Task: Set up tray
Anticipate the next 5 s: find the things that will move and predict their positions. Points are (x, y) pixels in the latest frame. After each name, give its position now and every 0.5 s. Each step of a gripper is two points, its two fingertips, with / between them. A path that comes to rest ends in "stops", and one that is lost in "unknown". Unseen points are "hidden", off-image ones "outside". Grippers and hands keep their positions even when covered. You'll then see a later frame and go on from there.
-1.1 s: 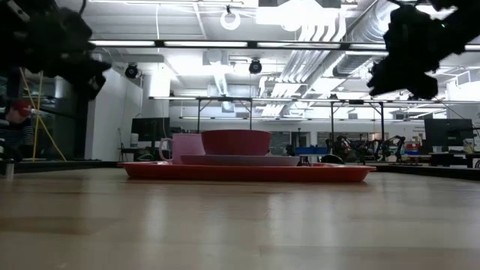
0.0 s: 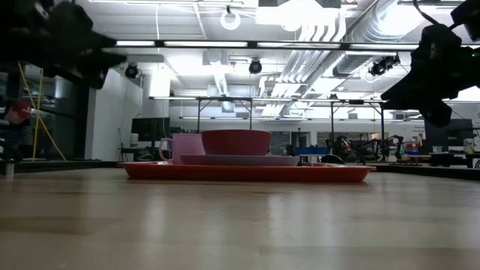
robot's left gripper: (127, 58)/(116, 42) (125, 103)/(123, 92) (136, 93)/(134, 83) (139, 76)/(136, 65) (137, 87)/(133, 75) (135, 95)/(131, 83) (134, 94)/(130, 83) (126, 79)/(115, 64) (123, 67)/(109, 51) stops
robot's right gripper: (381, 100)/(382, 105) (379, 101)/(381, 106) (379, 101)/(381, 106) (375, 89)/(375, 94) (375, 88)/(375, 93) (378, 85)/(377, 91) stops

